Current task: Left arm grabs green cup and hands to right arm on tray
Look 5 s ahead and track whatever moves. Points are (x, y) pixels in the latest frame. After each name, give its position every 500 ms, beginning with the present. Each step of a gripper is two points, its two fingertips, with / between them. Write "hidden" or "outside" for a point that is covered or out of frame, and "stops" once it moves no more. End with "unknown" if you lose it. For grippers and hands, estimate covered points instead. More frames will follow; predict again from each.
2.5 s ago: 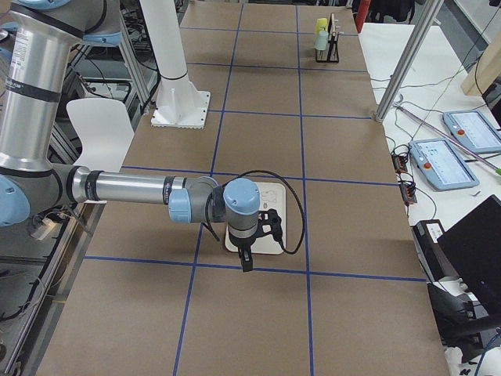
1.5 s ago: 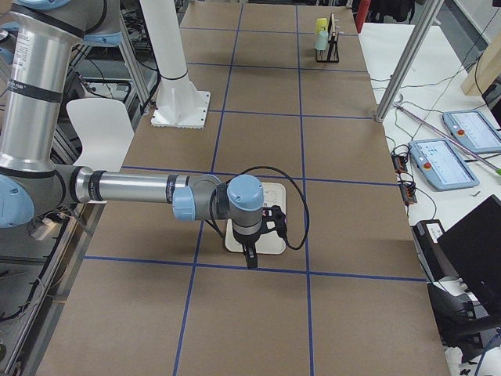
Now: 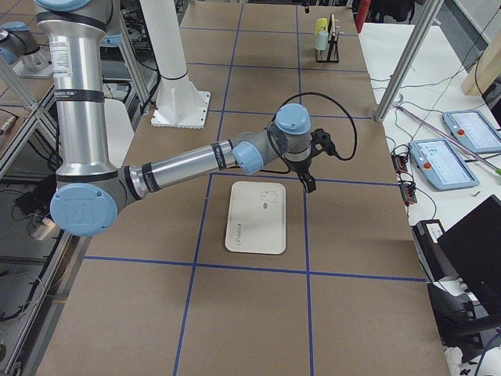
pale green cup: (321, 41) (321, 41) (321, 41) (321, 41) (321, 40) (322, 39) (325, 31) (327, 23) (323, 23) (318, 22) (307, 24)
robot's left gripper: (312, 9)/(306, 16) (322, 22)/(317, 30) (325, 30)/(320, 38) (324, 35)/(319, 43) (323, 37)/(318, 45) (324, 37)/(320, 43) (328, 30)/(324, 36) (326, 18)/(323, 24) (322, 14)/(320, 19) (319, 23)/(318, 25) (313, 24)/(312, 23)
robot's right gripper: (294, 170)/(307, 190) (296, 156)/(308, 175) (296, 155)/(307, 174) (296, 155)/(307, 174) (296, 155)/(307, 174) (296, 154)/(307, 173) (296, 154)/(308, 173) (296, 151)/(308, 171) (297, 138)/(307, 157) (301, 108)/(308, 129) (302, 84)/(307, 107)

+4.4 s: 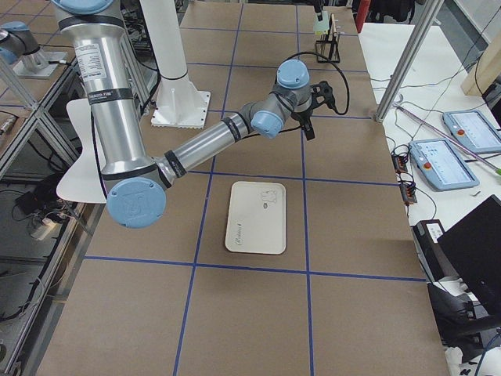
pale green cup: (321, 22) (310, 23) (299, 25) (284, 20) (268, 14) (264, 14) (261, 14) (258, 15) stops
robot's left gripper: (321, 21)/(319, 23) (315, 23)/(315, 23) (301, 27)/(300, 24) (285, 25)/(283, 18) (270, 20)/(267, 9) (262, 20)/(258, 7) stops
robot's right gripper: (301, 115)/(309, 136) (301, 91)/(307, 114) (296, 66)/(300, 89) (278, 42)/(284, 65) (267, 25)/(275, 46) (262, 13)/(270, 34) (252, 10)/(260, 28) (246, 6)/(254, 23) (246, 5)/(254, 22) (247, 5)/(254, 22) (248, 2)/(254, 17)

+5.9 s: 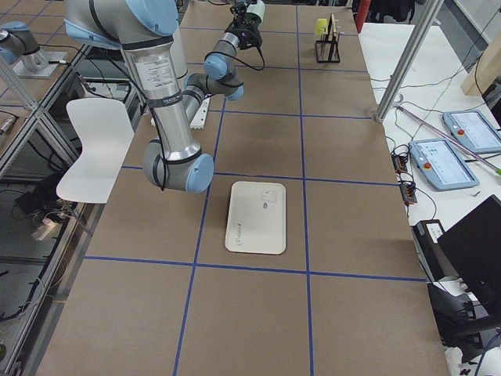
pale green cup: (254, 13) (254, 13) (256, 16) (259, 20) (263, 26) (270, 46) (278, 65) (281, 88) (278, 113) (276, 136) (273, 159)
robot's left gripper: (257, 21)/(253, 8) (255, 22)/(252, 9) (254, 23)/(250, 8) (255, 24)/(250, 6) (257, 26)/(252, 8) (263, 36)/(259, 20) (275, 52)/(272, 44) (290, 53)/(287, 54) (297, 37)/(292, 43) (295, 9)/(290, 17) outside/(282, 3)
robot's right gripper: (249, 3)/(255, 18) (251, 5)/(255, 15) (252, 8)/(253, 10) (253, 9)/(254, 10) (263, 19)/(263, 20) (277, 34)/(277, 35) (282, 54)/(282, 55) (284, 83)/(284, 84) (280, 106)/(280, 106) (280, 129)/(280, 129) (274, 152)/(275, 153)

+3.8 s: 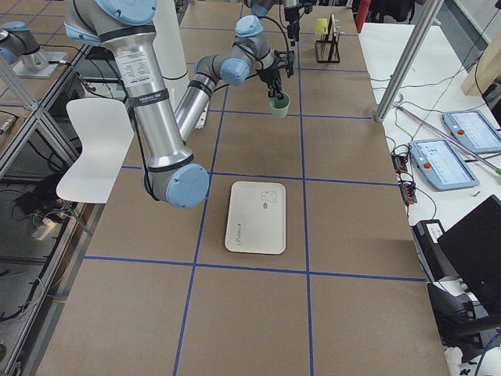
pale green cup: (279, 105) (276, 128) (274, 151) (271, 175) (267, 200) (264, 208) stops
robot's left gripper: (296, 44)/(292, 48) (296, 20)/(291, 28) outside/(285, 7) outside/(279, 2) outside/(275, 3) stops
robot's right gripper: (282, 99)/(281, 100) (280, 121)/(280, 122) (277, 145)/(277, 146) (269, 167)/(270, 168) (265, 193)/(266, 194) (263, 200)/(263, 201) (267, 203)/(267, 206) (272, 188)/(275, 204) (274, 180)/(278, 199) (272, 204)/(279, 225) (251, 241)/(257, 267)

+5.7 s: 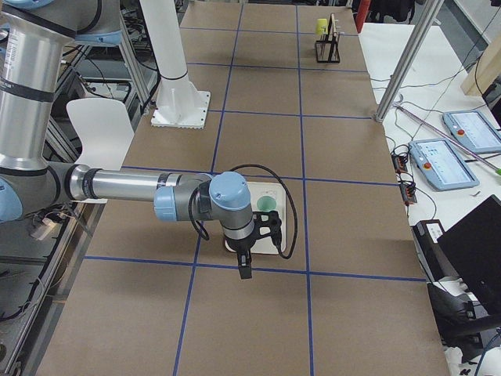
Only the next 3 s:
robot's right gripper: (246, 246)/(248, 274) (248, 245)/(250, 273) (249, 242)/(251, 270) (250, 238)/(254, 265) stops

